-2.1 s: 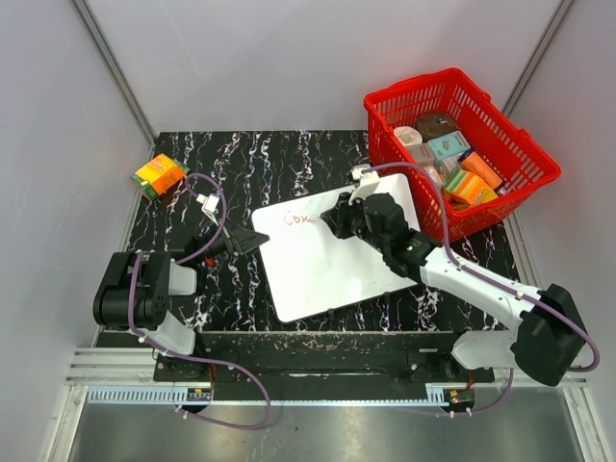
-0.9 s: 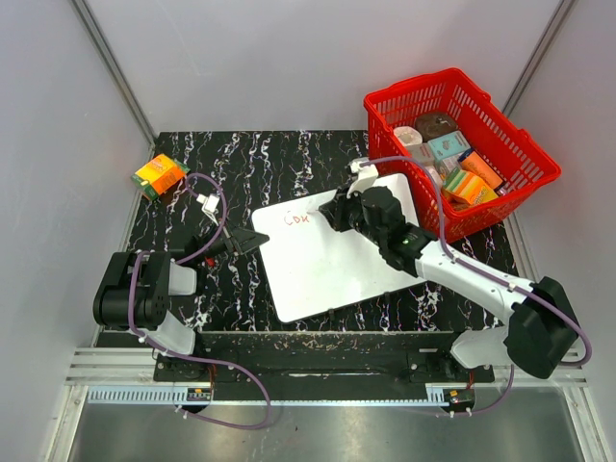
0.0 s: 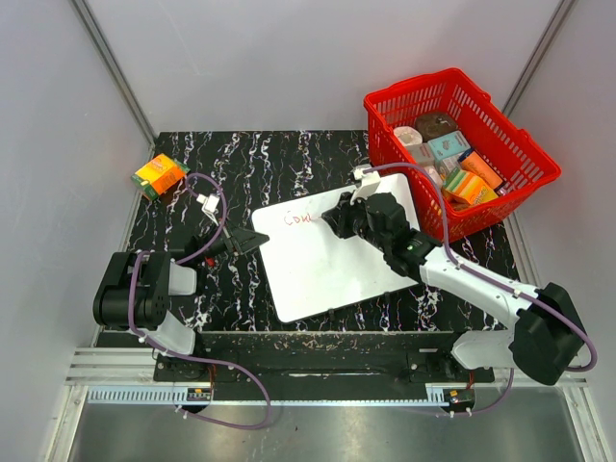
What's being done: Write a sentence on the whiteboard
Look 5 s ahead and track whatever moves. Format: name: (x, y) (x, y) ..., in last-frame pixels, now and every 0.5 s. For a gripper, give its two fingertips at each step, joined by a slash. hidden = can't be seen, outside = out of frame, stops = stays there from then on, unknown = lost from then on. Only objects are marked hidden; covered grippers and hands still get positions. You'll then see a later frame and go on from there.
white marker with red tip: (321, 216) (321, 215) (321, 213) (322, 212) (323, 211) (330, 206) (329, 210) stops
robot's right gripper: (325, 214)/(328, 213) (324, 212)/(326, 211) (326, 208)/(328, 208) (326, 208)/(328, 207) (327, 209)/(330, 208) (334, 205)/(336, 204) (333, 208)/(336, 207) stops

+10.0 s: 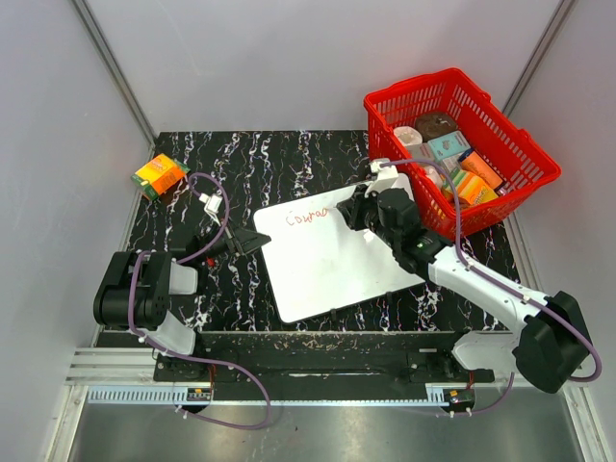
white marker with red tip: (337, 207) (339, 211) (340, 217) (339, 222) (339, 222) (342, 213) (344, 211) (347, 209) (348, 204) (346, 210) (348, 214)
robot's right gripper: (340, 204)/(343, 204) (343, 208)/(345, 208) (344, 214)/(346, 214) (342, 222)/(345, 221) (341, 221)/(344, 220) (347, 207)/(350, 207) (348, 209)/(351, 208) (351, 206)/(354, 206) (352, 200)/(354, 200) (349, 206)/(351, 206) (352, 213)/(354, 213)

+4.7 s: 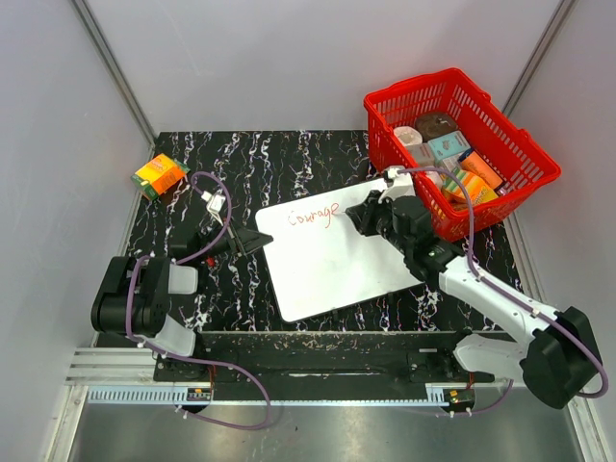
white marker with red tip: (346, 212) (350, 215) (355, 213) (361, 215) (362, 216) (363, 209) (357, 207) (336, 227) (320, 248) stops
robot's right gripper: (349, 210)/(352, 209) (354, 213)/(357, 213) (360, 212)/(362, 211) (365, 214)/(368, 213) (366, 215)/(368, 214) (369, 209)/(372, 209) (363, 204)/(365, 204) (337, 226)/(340, 225) (320, 250)/(322, 248) (320, 251)/(322, 250) (325, 247)/(327, 246)

